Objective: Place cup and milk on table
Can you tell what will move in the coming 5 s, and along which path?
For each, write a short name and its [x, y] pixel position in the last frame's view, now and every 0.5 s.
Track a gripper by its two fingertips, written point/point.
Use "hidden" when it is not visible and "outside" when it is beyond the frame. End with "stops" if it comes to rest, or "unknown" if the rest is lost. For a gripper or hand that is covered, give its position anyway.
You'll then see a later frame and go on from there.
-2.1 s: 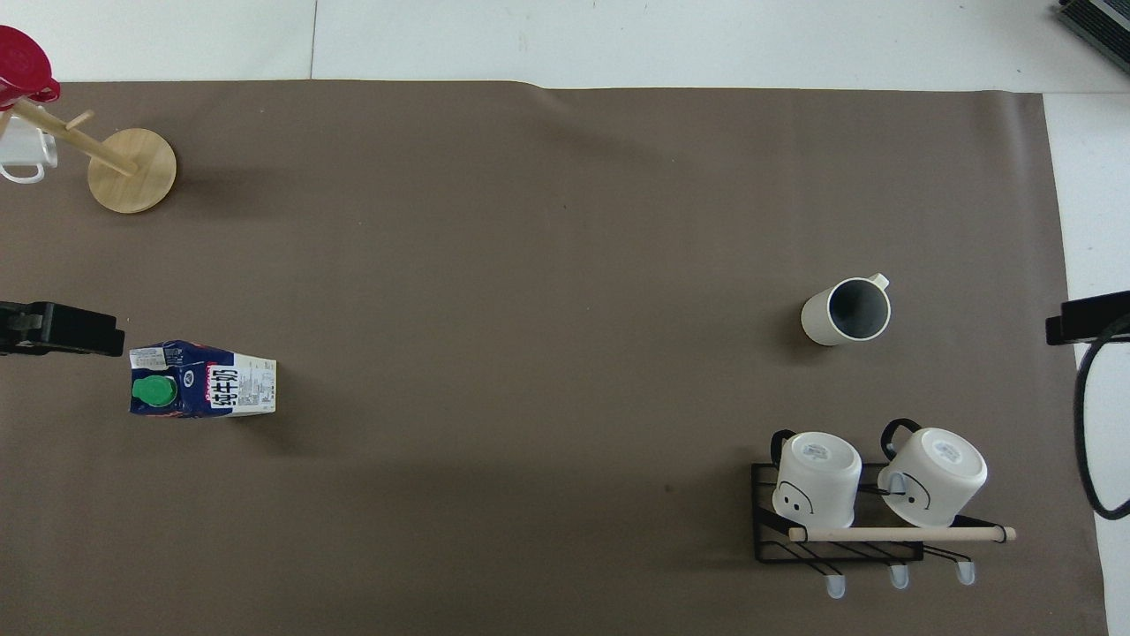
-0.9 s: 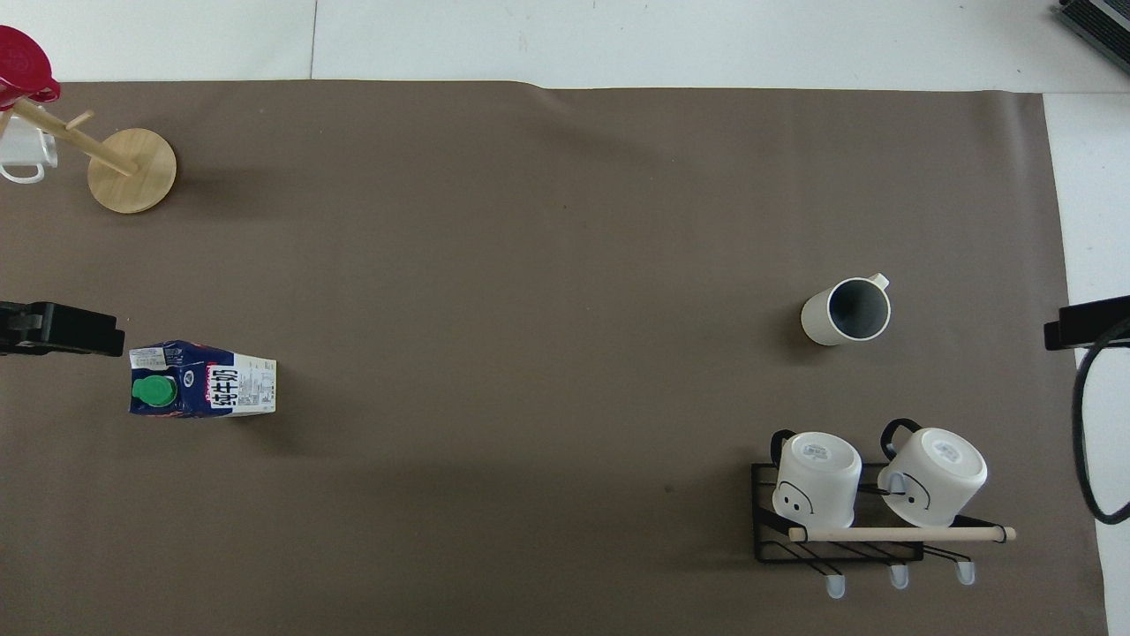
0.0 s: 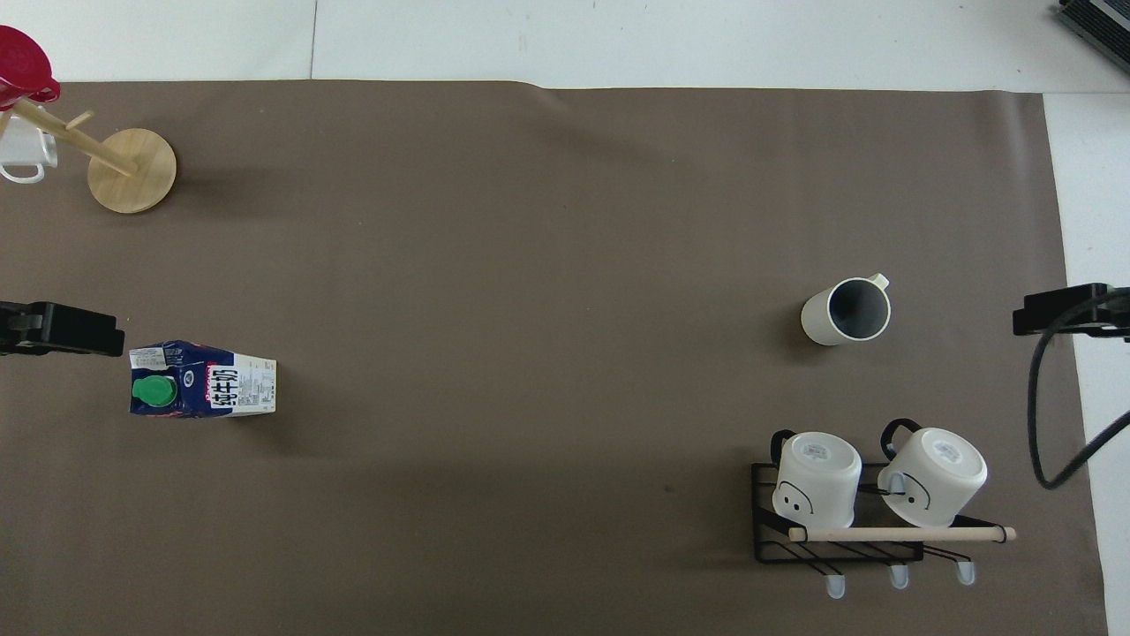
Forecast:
white cup with dark interior: [847, 311] [847, 311] [847, 311] [847, 311] [847, 311] [849, 308] [850, 302] [820, 287] [714, 312] [623, 345] hidden
robot's right gripper: [1128, 329]/[1024, 323] [1029, 306]/[940, 303] [913, 284]/[838, 277] [867, 299]/[801, 292] [856, 306]/[793, 296] [838, 304]/[802, 298] [821, 297]/[818, 297] [803, 266]/[801, 265] [687, 294]/[685, 292] [588, 329]/[585, 327] [568, 343]/[566, 342]

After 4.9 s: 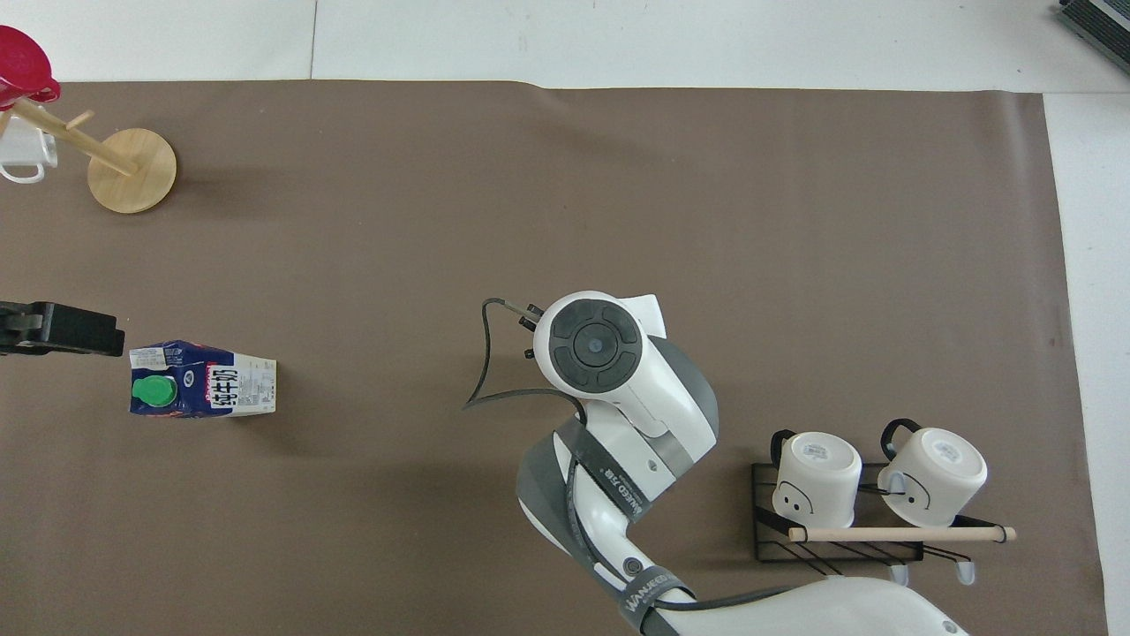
blue milk carton with green cap: [203, 380] [203, 380] [203, 380] [203, 380] [203, 380] [203, 380] [205, 378] [240, 363] [355, 359] [435, 366] [472, 370]
robot's left gripper: [109, 341]/[1, 341] [102, 340]/outside [127, 346]/[23, 346] [194, 363]/[109, 362] [188, 369]/[108, 366] [205, 378]/[134, 374] [191, 376]/[155, 373] [205, 361]/[170, 360] [363, 349]/[328, 351] [436, 359]/[402, 364] [485, 360]/[453, 365]
robot's right gripper: [567, 341]/[564, 339] [573, 350]/[571, 349] [586, 355]/[562, 342] [647, 343]/[578, 316] [743, 329]/[665, 307] [889, 304]/[801, 286] [956, 290]/[861, 269] [1032, 291]/[927, 264] outside/[1037, 271] outside/[1091, 290] [1117, 328]/[1012, 314]

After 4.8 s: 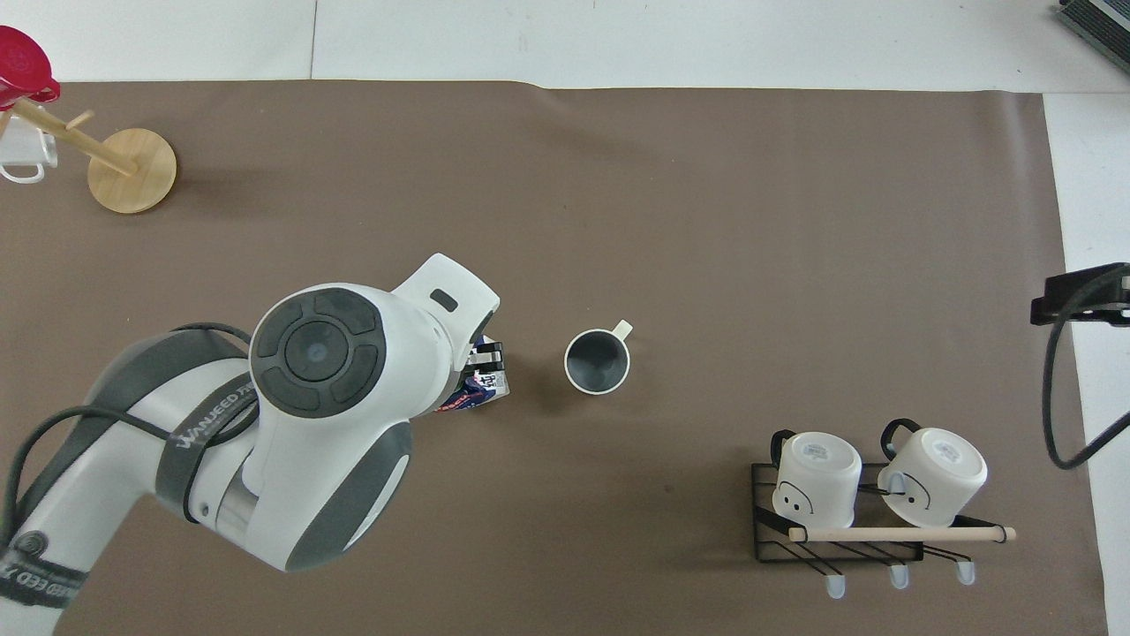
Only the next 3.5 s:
robot's left gripper: [468, 361]/[435, 366] [489, 359]/[457, 364] [505, 356]/[438, 367] [470, 352]/[385, 363] [281, 327]/[183, 330] [142, 318]/[38, 317] [135, 319]/[31, 317] [133, 318]/[28, 313]
robot's right gripper: outside/[1036, 313] [1114, 328]/[1009, 315] [1127, 327]/[1021, 318] stops

